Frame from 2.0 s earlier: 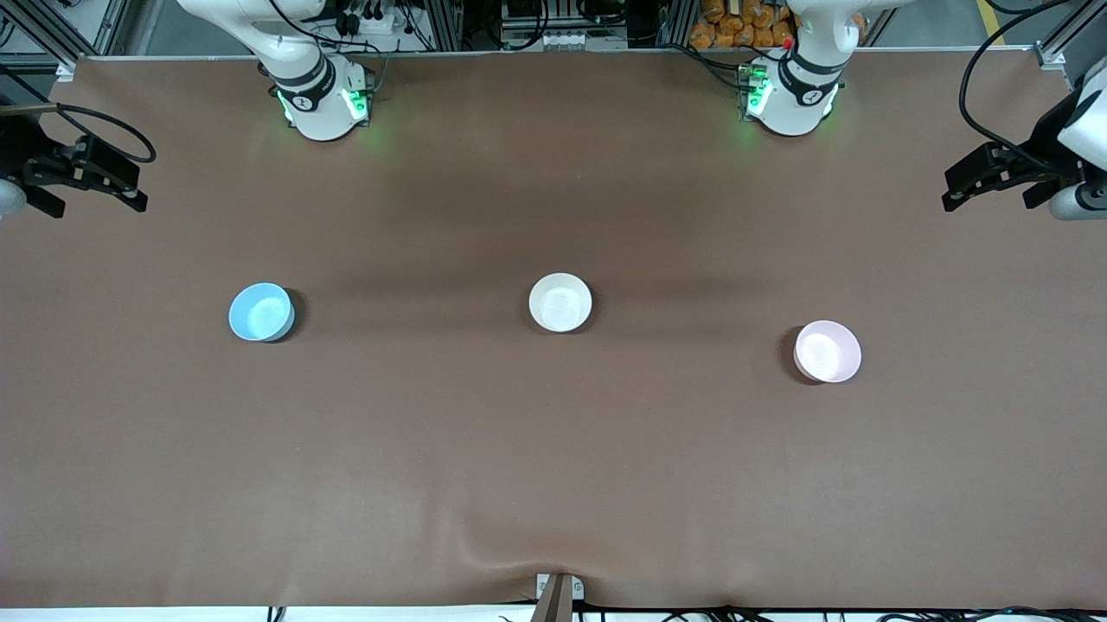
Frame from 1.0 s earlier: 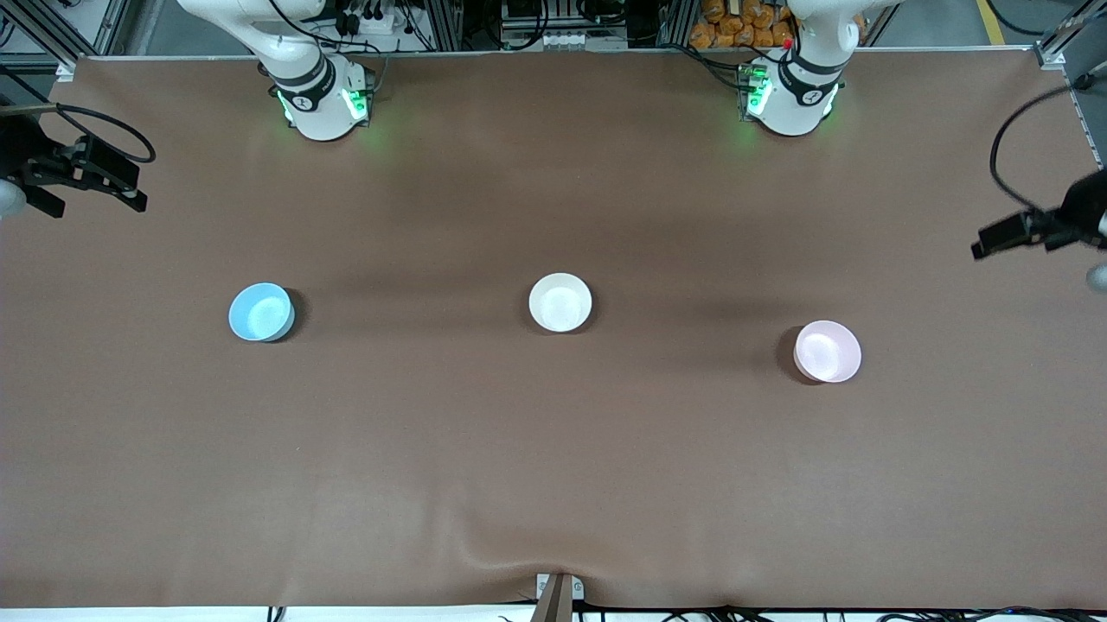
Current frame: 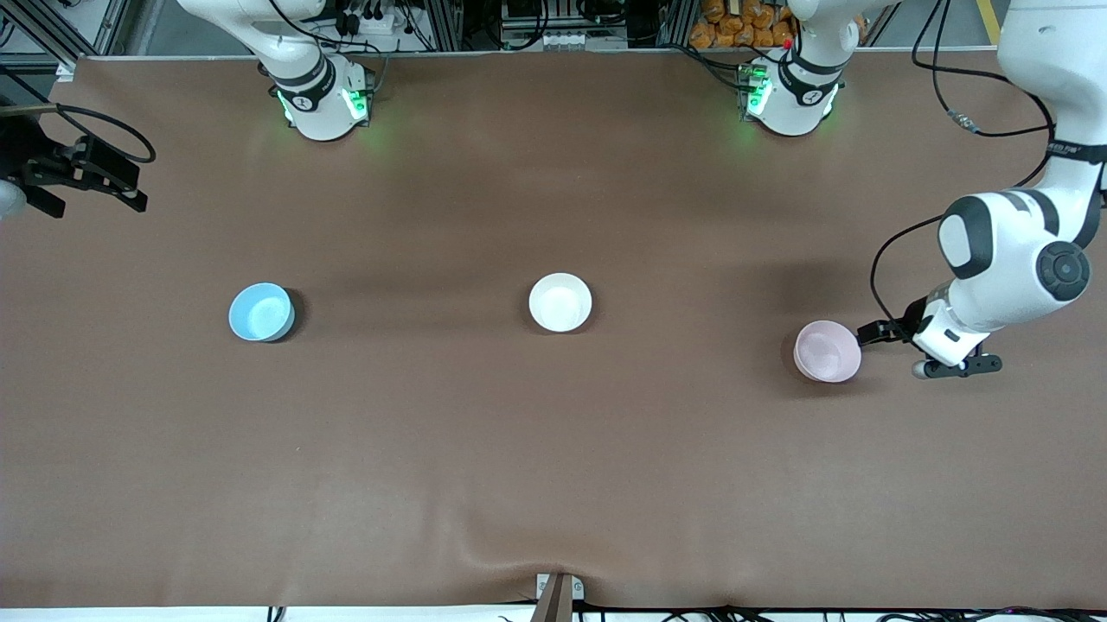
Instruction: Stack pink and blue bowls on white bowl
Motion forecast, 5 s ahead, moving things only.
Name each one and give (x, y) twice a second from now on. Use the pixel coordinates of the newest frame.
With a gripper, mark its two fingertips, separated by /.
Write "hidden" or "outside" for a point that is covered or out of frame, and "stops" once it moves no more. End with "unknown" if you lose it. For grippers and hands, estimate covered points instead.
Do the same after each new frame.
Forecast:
pink bowl: (827, 351) (827, 351) (832, 349) (756, 330) (677, 311) (599, 292) (574, 290) (562, 296) stops
robot's left gripper: (862, 342)/(903, 337) (852, 345)/(875, 343) (858, 348)/(859, 348) (798, 347)/(799, 347) (683, 315)/(685, 315) (624, 287)/(625, 287) (601, 278)/(602, 278) (589, 289)/(591, 289) (590, 289)/(591, 288) (588, 291)/(589, 291) (579, 294)/(595, 290)

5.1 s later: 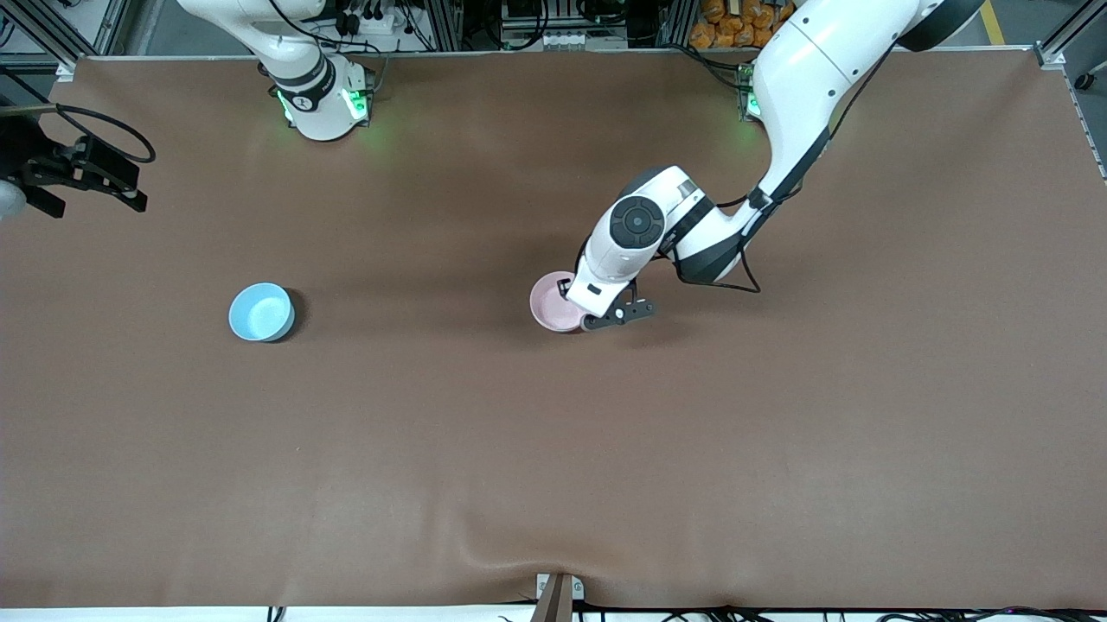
blue bowl: (261, 313) (261, 313) (261, 313) (261, 313) (261, 313) (261, 313) (262, 312) (268, 307) (316, 314) (429, 314) (519, 297)
robot's left gripper: (577, 296)/(597, 291) (673, 310)/(722, 286) (767, 292)/(824, 263) (845, 283)/(908, 262) (915, 258)/(980, 244) (926, 243)/(992, 230) stops
robot's right gripper: (66, 210)/(142, 205) (62, 218)/(137, 213) (86, 270)/(149, 271) (131, 305)/(184, 303) (182, 310)/(228, 308) (203, 313)/(237, 309) (223, 313)/(236, 311) (233, 310)/(234, 310) (272, 322)/(273, 322) (404, 309)/(406, 310) (501, 288)/(502, 288)

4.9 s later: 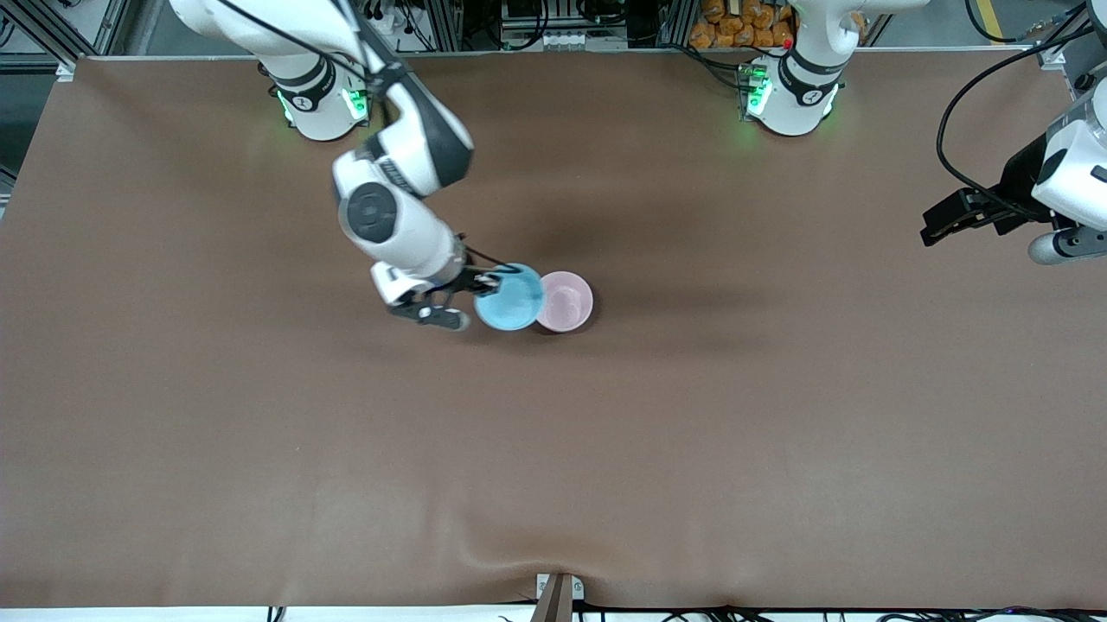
blue bowl: (509, 297) (542, 296) (562, 297) stops
robot's left gripper: (928, 240)/(994, 229) (928, 240)/(994, 229) (928, 240)/(994, 229) (928, 240)/(994, 229) (928, 240)/(994, 229) (927, 241)/(994, 229) (927, 242)/(993, 230) (927, 244)/(993, 232) (930, 240)/(997, 228) (928, 226)/(997, 216) (927, 215)/(996, 206)
robot's right gripper: (481, 291)/(482, 291) (527, 286)/(528, 286) (535, 289)/(536, 289) (532, 291)/(537, 293) (512, 289)/(549, 301) (411, 360)/(454, 385) (290, 386)/(330, 415) (140, 319)/(208, 331) (61, 228)/(137, 240) (94, 205)/(168, 210) (61, 208)/(141, 206)

